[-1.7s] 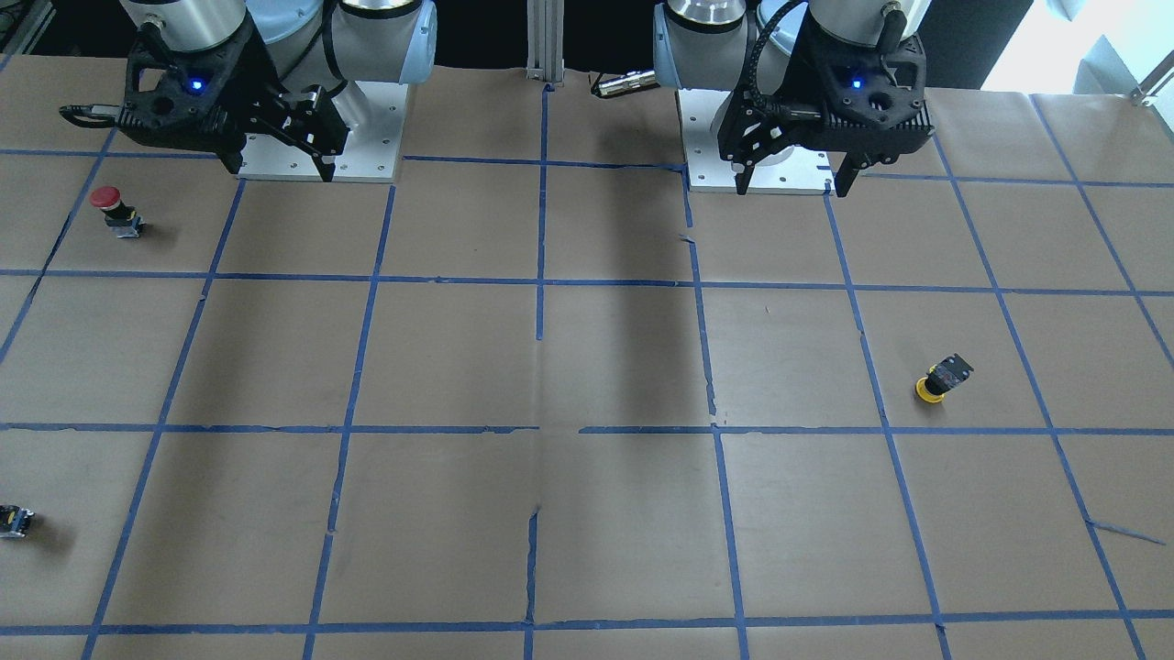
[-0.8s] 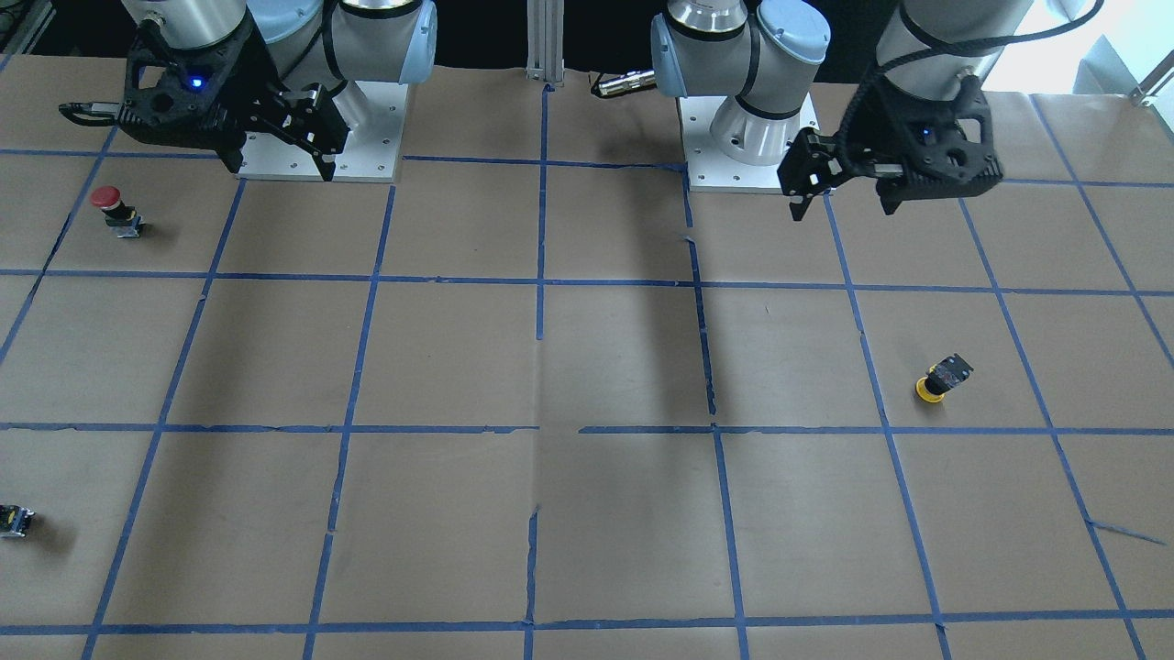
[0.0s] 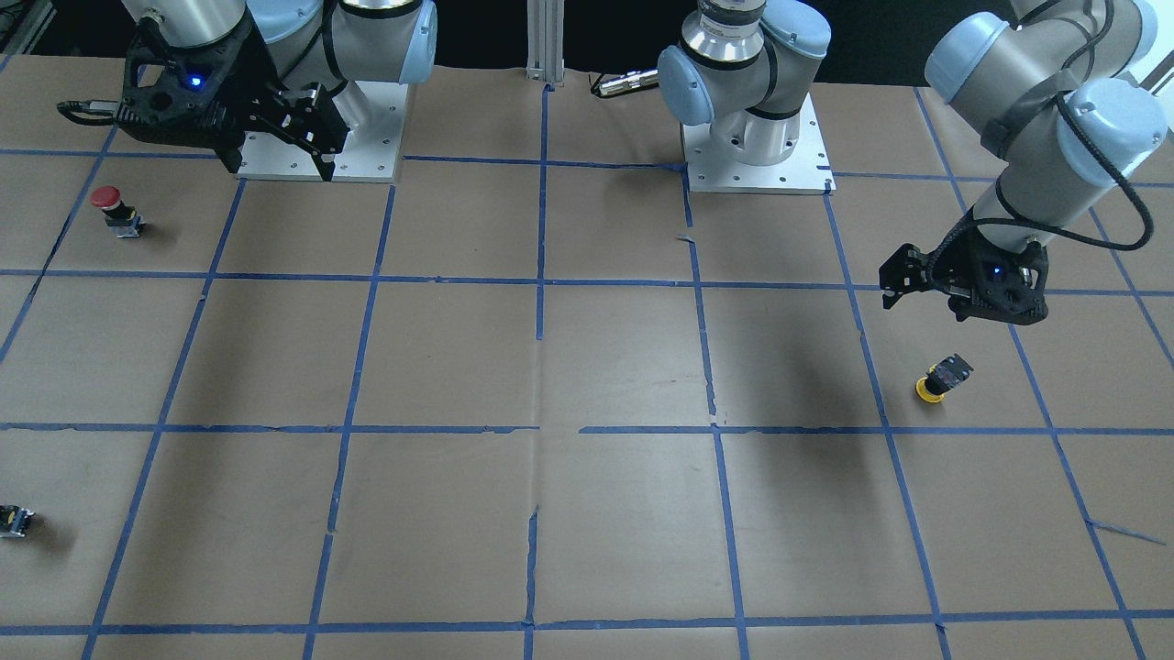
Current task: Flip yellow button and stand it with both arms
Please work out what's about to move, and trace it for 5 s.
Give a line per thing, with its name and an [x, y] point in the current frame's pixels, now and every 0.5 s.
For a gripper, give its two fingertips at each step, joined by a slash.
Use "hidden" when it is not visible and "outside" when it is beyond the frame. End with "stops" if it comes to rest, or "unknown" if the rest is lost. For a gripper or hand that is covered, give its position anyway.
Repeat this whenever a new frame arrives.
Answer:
yellow push button: [943, 379] [943, 379] [943, 379] [941, 380] [939, 381] [910, 374] [766, 335] [622, 296] [532, 250] [472, 198] [418, 152]
robot's left gripper: [954, 313]/[887, 303] [975, 365]/[917, 326] [980, 394]/[932, 350] [969, 391]/[932, 355] [959, 385]/[937, 363] [931, 386]/[910, 365] [781, 378]/[763, 352] [629, 321]/[620, 289] [533, 236]/[534, 198] [476, 190]/[485, 150] [431, 177]/[443, 136]
robot's right gripper: [325, 173]/[241, 165] [325, 173]/[242, 166] [325, 173]/[241, 165] [325, 173]/[240, 166] [321, 176]/[237, 168] [316, 172]/[231, 164] [322, 166]/[238, 160] [338, 165]/[267, 160] [335, 166]/[292, 159] [362, 158]/[335, 153] [387, 143]/[365, 136]

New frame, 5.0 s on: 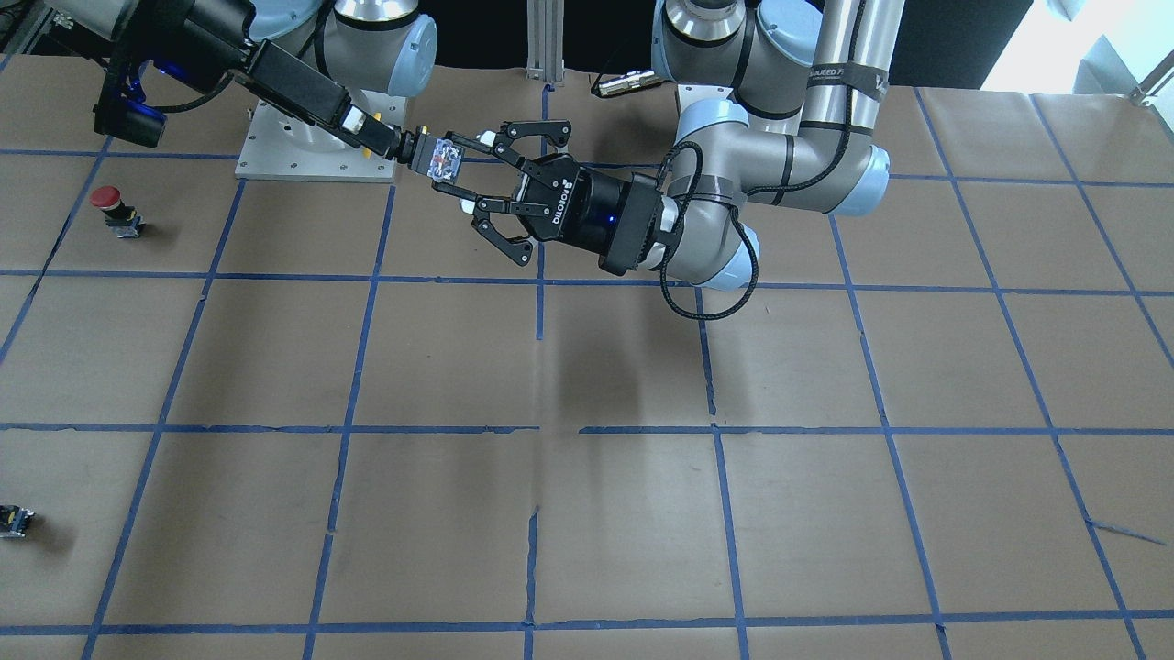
yellow push button: [418, 152] [413, 149] [407, 146] [397, 147] [385, 150] [373, 154] [303, 175] [215, 199] [154, 230] [115, 267] [75, 303]
robot's left gripper: [434, 178]/[446, 136] [421, 172]/[434, 131] [420, 172]/[433, 131] [420, 172]/[433, 131] [421, 181]/[444, 110] [418, 192]/[445, 91] [451, 230]/[436, 120] [533, 263]/[475, 165] [715, 285]/[631, 246] [858, 257]/[771, 245] [878, 235]/[791, 228]
robot's right gripper: [385, 144]/[362, 138] [388, 138]/[368, 131] [382, 139]/[361, 131] [389, 133]/[379, 128] [389, 134]/[378, 129] [364, 140]/[354, 135] [297, 161]/[279, 156] [218, 187]/[192, 190] [131, 213]/[99, 224] [103, 243]/[70, 259] [74, 289]/[46, 309]

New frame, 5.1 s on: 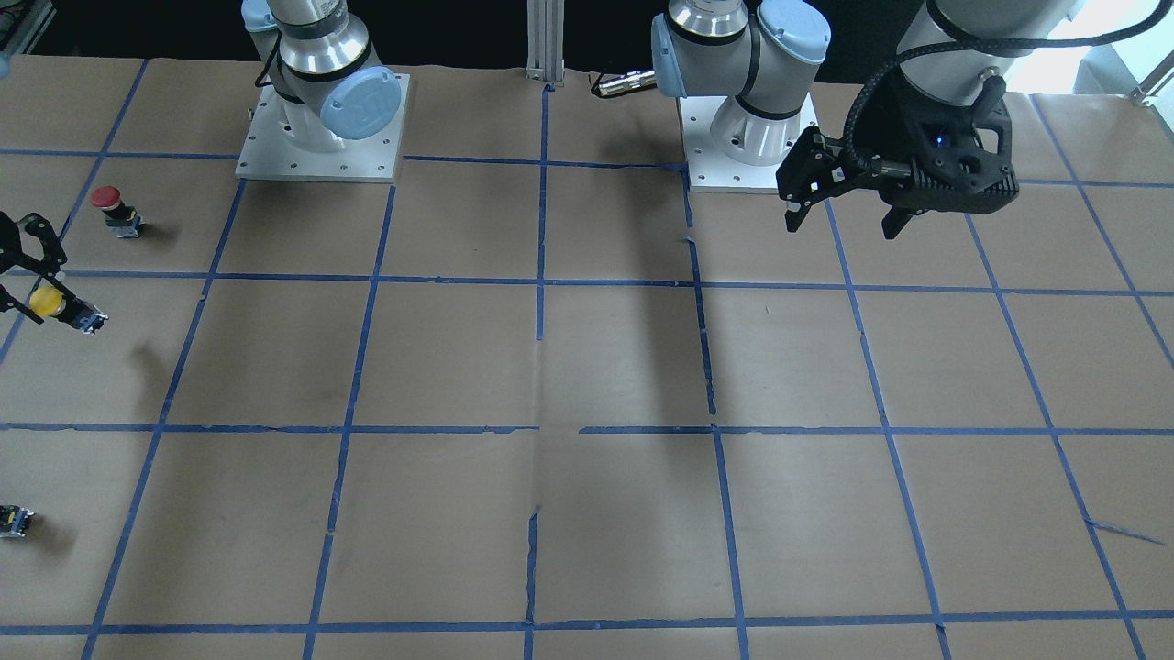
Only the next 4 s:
yellow push button: [68, 310] [66, 327] [65, 344] stops
robot's left gripper: [881, 235]/[793, 229] [876, 241]/[789, 246] [868, 233]/[779, 236] [866, 224]/[776, 226] [854, 219]/[768, 222] [853, 221]/[767, 224] stops
robot's right gripper: [70, 295]/[43, 315] [62, 322]/[39, 345] [64, 331]/[43, 354] [68, 317]/[24, 361] [51, 281]/outside [84, 232]/[2, 267] [227, 175]/[143, 173] [321, 166]/[239, 152] [329, 172]/[248, 159]

